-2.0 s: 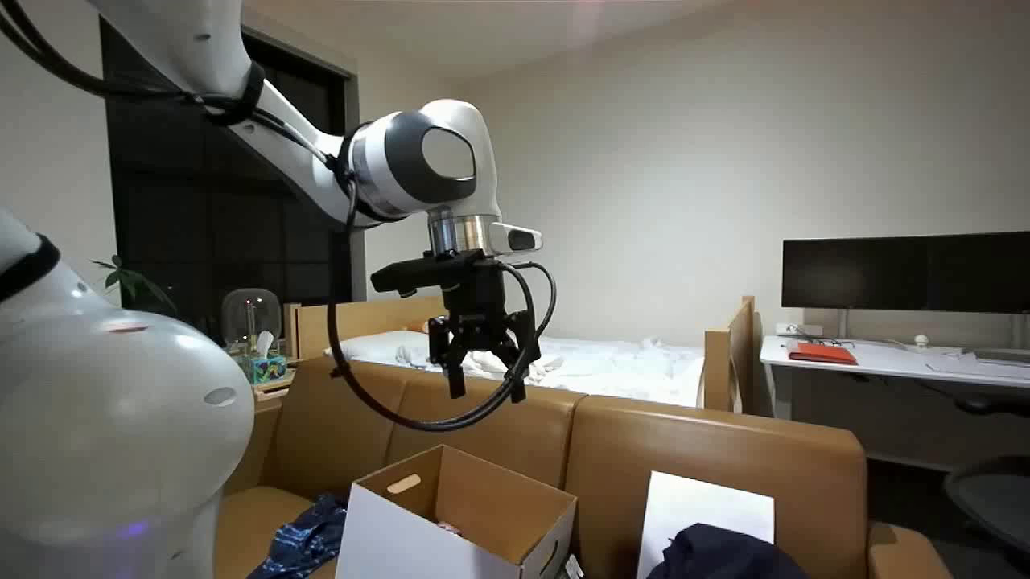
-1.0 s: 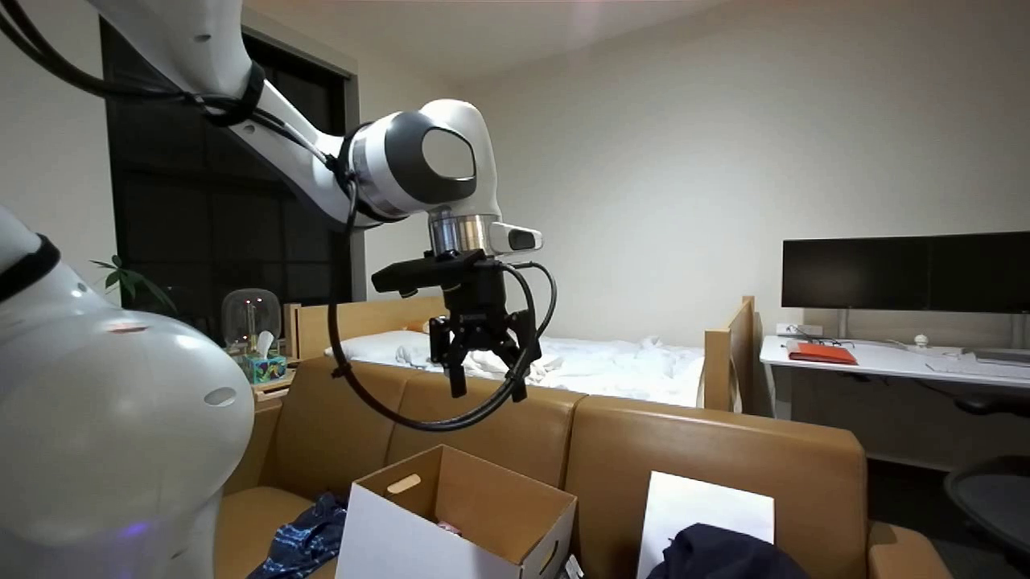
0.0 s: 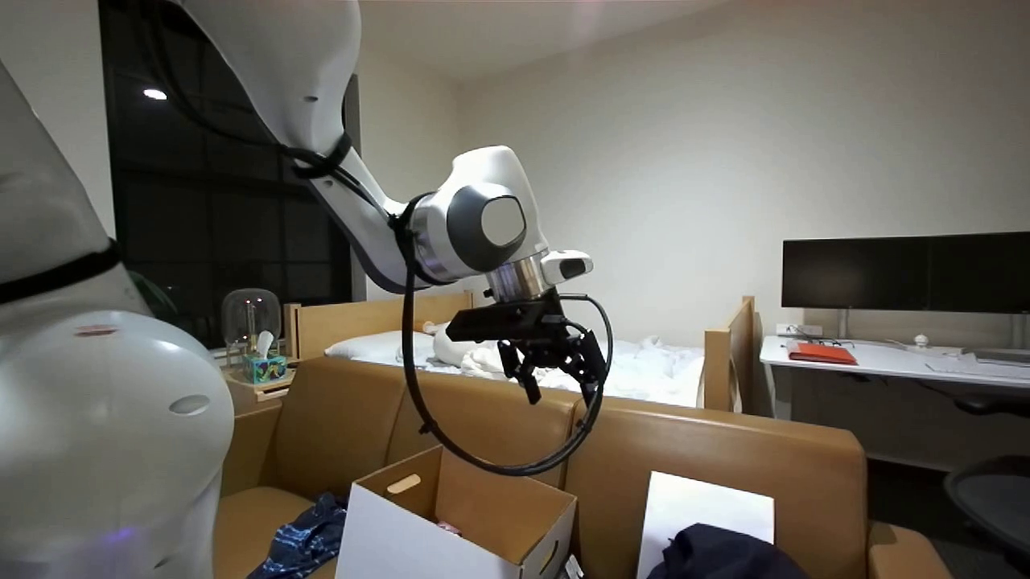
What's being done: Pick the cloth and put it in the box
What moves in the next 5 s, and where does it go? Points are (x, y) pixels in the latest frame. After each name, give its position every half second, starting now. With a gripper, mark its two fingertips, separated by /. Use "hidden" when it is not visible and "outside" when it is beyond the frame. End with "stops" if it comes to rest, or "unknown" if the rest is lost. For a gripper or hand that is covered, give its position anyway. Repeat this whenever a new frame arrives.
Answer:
dark navy striped jacket: (727, 558) (727, 558) (727, 558) (727, 558) (727, 558) (727, 558) (727, 561) (729, 564) (727, 564) (728, 554) (734, 527)
gripper: (590, 405)/(539, 402) (596, 399)/(546, 395) (658, 392)/(608, 389) (727, 463)/(672, 466) (748, 468)/(693, 472) (780, 548)/(722, 550) outside outside outside outside (717, 501)/(715, 500)

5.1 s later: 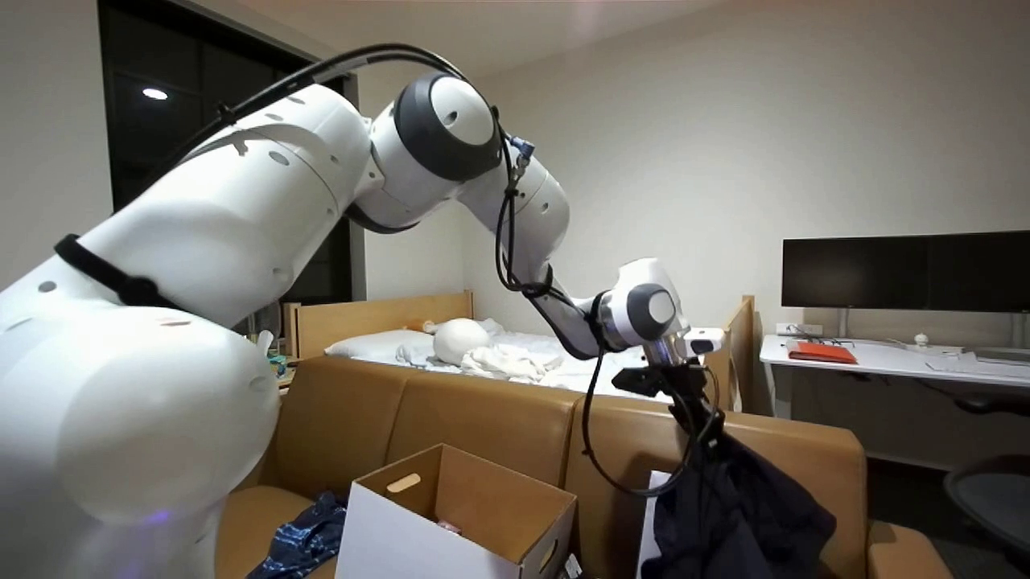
dark navy striped jacket: (736, 519) (707, 458) (722, 440) (741, 426) (683, 401) (620, 375) (572, 351) (539, 337) (529, 324) (549, 282) (560, 254)
gripper: (714, 459)/(713, 458) (685, 324)/(684, 324) (686, 225)/(685, 225) (748, 238)/(747, 239) (684, 241)/(683, 241) (614, 200)/(614, 200) (572, 171)/(573, 171) (533, 163)/(534, 162) (518, 146)/(519, 144) (536, 81)/(537, 79) (531, 52)/(531, 50)

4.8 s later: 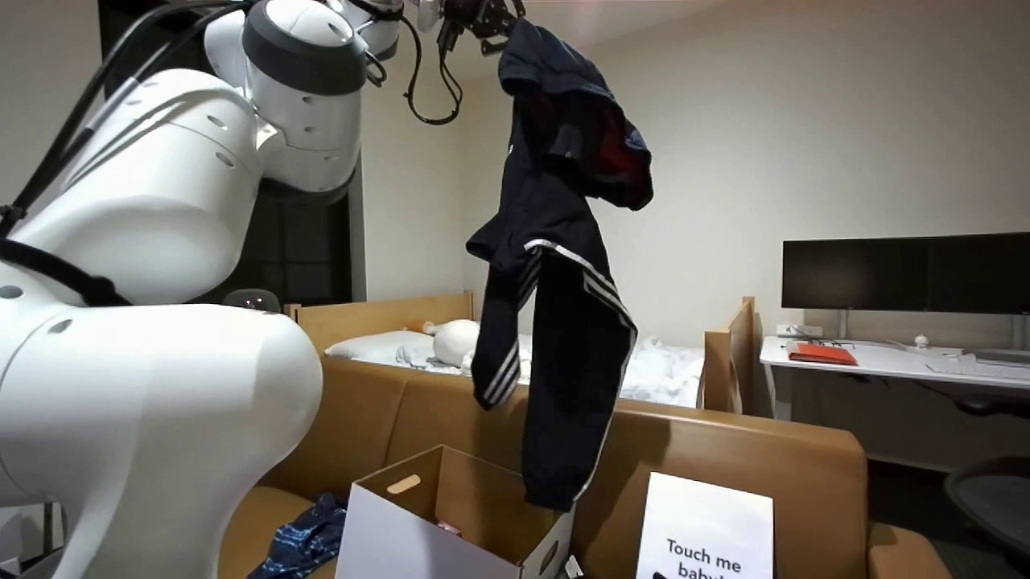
dark navy striped jacket: (566, 251) (535, 260) (501, 272) (508, 281) (511, 293) (515, 306) (497, 316) (479, 325) (475, 352) (453, 401) (464, 427)
gripper: (540, 42)/(541, 40) (513, 85)/(514, 84) (496, 97)/(497, 95) (500, 93)/(501, 91) (511, 95)/(512, 93) (527, 140)/(528, 139) (490, 150)/(491, 149) (481, 156)/(482, 155) (462, 205)/(463, 206) (446, 266)/(447, 267) (472, 312)/(473, 312)

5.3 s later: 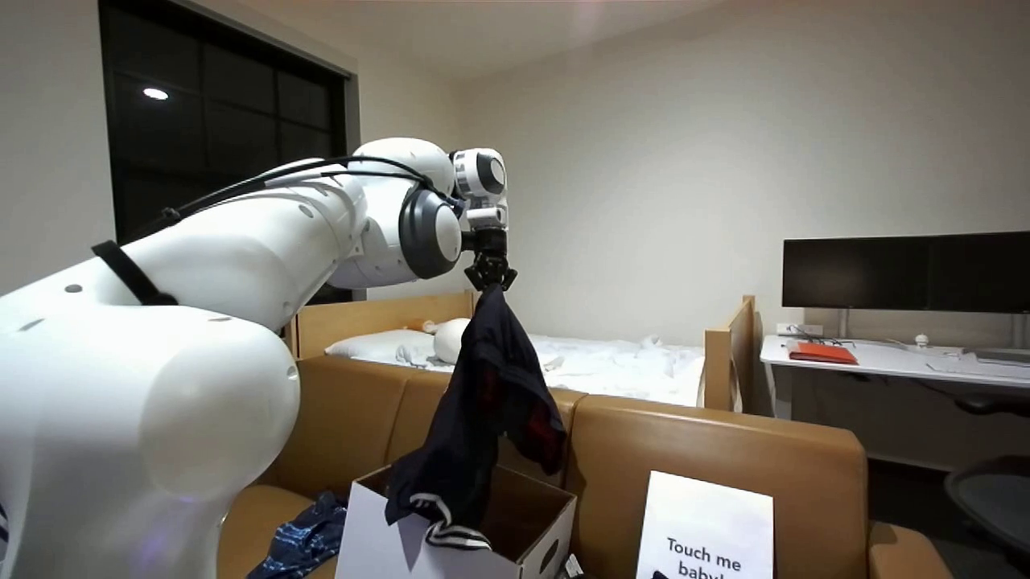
dark navy striped jacket: (480, 431) (518, 429) (491, 426) (464, 429) (454, 444) (459, 468) (467, 494) (474, 514) stops
gripper: (493, 311)/(494, 311) (515, 299)/(517, 299) (482, 307)/(484, 308) (433, 314)/(434, 315) (420, 334)/(421, 335) (445, 368)/(447, 369) (468, 388)/(469, 388) (484, 382)/(502, 377) (522, 337)/(554, 326) (580, 282)/(620, 276) (681, 280)/(731, 276)

